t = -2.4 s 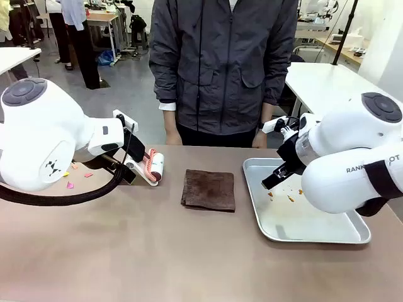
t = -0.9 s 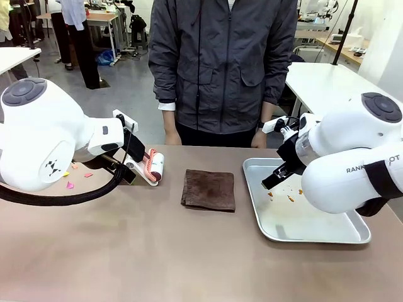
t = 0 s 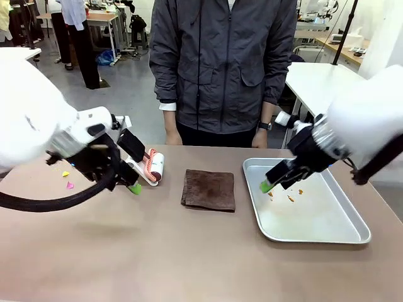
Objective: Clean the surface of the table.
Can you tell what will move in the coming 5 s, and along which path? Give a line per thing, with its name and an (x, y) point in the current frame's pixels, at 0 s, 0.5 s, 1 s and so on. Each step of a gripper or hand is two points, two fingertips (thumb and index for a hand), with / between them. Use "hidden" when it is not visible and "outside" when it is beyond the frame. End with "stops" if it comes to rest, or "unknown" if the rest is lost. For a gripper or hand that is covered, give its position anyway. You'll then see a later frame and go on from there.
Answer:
robot's left gripper: (138, 191)/(115, 187) (95, 144)/(94, 160) (64, 151)/(66, 175) (64, 147)/(67, 171) (73, 139)/(69, 164) (101, 109)/(81, 136) (126, 125)/(101, 144) (129, 130)/(105, 149) (130, 131)/(106, 150) (128, 128)/(104, 143) (137, 133)/(112, 144)
robot's right gripper: (283, 187)/(263, 189) (298, 171)/(300, 148) (308, 175)/(311, 149) (304, 177)/(307, 151) (293, 166)/(287, 140) (248, 170)/(231, 147) (227, 188)/(206, 171) (229, 188)/(208, 173) (230, 190)/(208, 174) (238, 196)/(213, 184) (244, 193)/(218, 181)

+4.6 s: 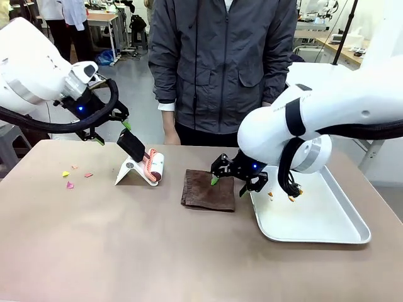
pink lint roller with black handle: (144, 156) (144, 156) (144, 156) (144, 156) (144, 156) (144, 156) (146, 154) (148, 151) (146, 149) (120, 155) (92, 162)
brown cloth: (208, 190) (208, 190) (208, 190) (208, 190) (208, 190) (208, 190) (208, 190) (206, 190) (204, 187) (215, 180) (254, 180)
robot's left gripper: (129, 129)/(105, 142) (138, 134)/(114, 144) (142, 138)/(118, 146) (142, 140)/(119, 147) (142, 142)/(125, 148) (139, 145)/(129, 148) (139, 144)/(134, 146) (140, 141)/(136, 143) (139, 137)/(135, 140) (98, 146)/(97, 151) (48, 166)/(50, 173)
robot's right gripper: (239, 195)/(214, 184) (243, 193)/(218, 181) (234, 193)/(209, 182) (237, 192)/(211, 186) (233, 193)/(213, 189) (224, 191)/(218, 190) (221, 190)/(217, 190) (220, 190)/(218, 190) (210, 181)/(209, 180) (215, 169)/(214, 167) (274, 183)/(274, 181)

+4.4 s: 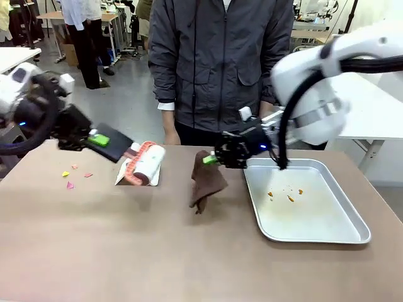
pink lint roller with black handle: (126, 154) (98, 160) (69, 167) (47, 172) stops
brown cloth: (207, 180) (246, 180) (285, 180) (316, 180) (314, 179) (313, 179) (313, 179) (313, 179) (313, 179) (314, 179) (327, 177)
hand on the right: outside outside outside (249, 148)/(254, 155) (248, 148)/(254, 155) (248, 148)/(254, 155) (248, 146)/(255, 154) (251, 138)/(265, 149) (254, 130)/(275, 144) (257, 124)/(283, 140) (257, 124)/(283, 140)
robot's left gripper: (111, 143)/(109, 147) (58, 163)/(59, 169) (24, 168)/(28, 174) (26, 175)/(28, 180) stops
robot's right gripper: (206, 165)/(205, 164) (264, 192)/(264, 190) (310, 157)/(310, 155) (321, 163)/(321, 160) (320, 162)/(320, 160) (320, 162)/(320, 160) (320, 162)/(320, 160) (320, 162)/(320, 160) (320, 162)/(320, 160) (320, 163)/(320, 160) (330, 166)/(330, 164)

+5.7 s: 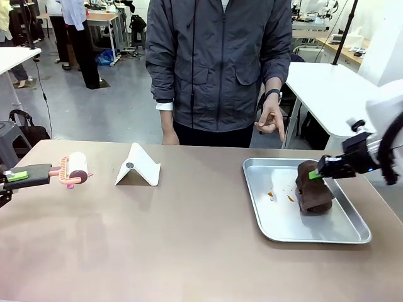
brown cloth: (314, 188) (301, 192) (286, 194) (286, 194) (296, 192) (307, 190) (305, 183) (305, 175) (312, 178) stops
hand on the left: (178, 147)/(172, 154) (177, 147)/(171, 154) (171, 147)/(166, 154) (167, 146)/(161, 154) (165, 146)/(160, 154) (163, 146)/(158, 154) (175, 147)/(169, 154) (187, 147)/(181, 154) (188, 147)/(182, 154) (182, 147)/(176, 154) (178, 147)/(173, 154)
hand on the right: (256, 124)/(283, 140) (252, 125)/(269, 140) (248, 139)/(256, 149) (247, 147)/(253, 154) (246, 148)/(252, 155) (245, 148)/(251, 155) (252, 148)/(257, 155) (260, 149)/(265, 156) (261, 149)/(266, 156) (255, 149)/(261, 156) (252, 149)/(257, 156)
robot's right gripper: (314, 176)/(313, 176) (291, 185)/(290, 185) (270, 189)/(269, 188) (263, 193)/(262, 192) (277, 191)/(276, 190) (298, 187)/(297, 186) (294, 168)/(294, 167) (314, 160)/(315, 158) (318, 163)/(319, 161) stops

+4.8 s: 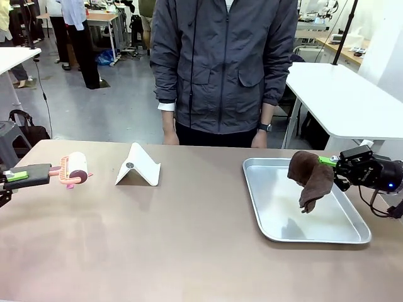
pink lint roller with black handle: (50, 172) (48, 172) (32, 177) (16, 183) (14, 183) (27, 180) (33, 179) (44, 176) (59, 172) (71, 168) (68, 162)
yellow paper scrap: hidden hidden hidden hidden (65, 174) (65, 174) (65, 174) hidden hidden (85, 157) (90, 150)
magenta paper scrap: (70, 186) (70, 186) (70, 186) (70, 186) (70, 186) (70, 186) (70, 186) hidden (80, 174) (92, 169) (96, 161)
robot's left gripper: (28, 175)/(30, 181) (27, 175)/(30, 181) outside outside outside (11, 177)/(9, 183) (15, 176)/(13, 182) (27, 174)/(25, 179) (45, 169)/(42, 174) (60, 163)/(57, 168) (60, 156)/(58, 161)

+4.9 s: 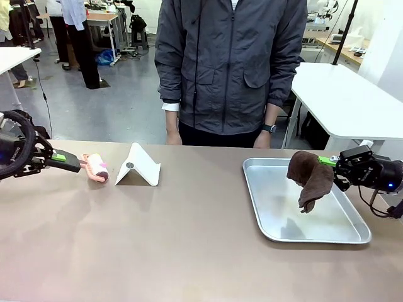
pink lint roller with black handle: (77, 165) (30, 149) (1, 193) (2, 191) (3, 190) (5, 156) (26, 152) (30, 157) (38, 160) (51, 159) (68, 157)
yellow paper scrap: (97, 155) (60, 131) (15, 172) (16, 169) (18, 168) (30, 137) (57, 140) (62, 149) hidden hidden hidden
magenta paper scrap: (103, 165) (65, 146) (17, 189) (18, 186) (20, 186) (30, 159) (54, 157) (59, 163) (70, 167) hidden hidden
pale orange paper scrap: hidden (74, 167) (74, 167) (74, 167) (74, 167) (74, 167) (74, 167) (74, 167) (74, 167) hidden (101, 155)
robot's left gripper: (64, 159)/(61, 164) (7, 151)/(7, 157) outside outside outside outside (2, 146)/outside (11, 148)/(9, 152) (26, 154)/(23, 159) (37, 153)/(34, 157) (59, 150)/(56, 154)

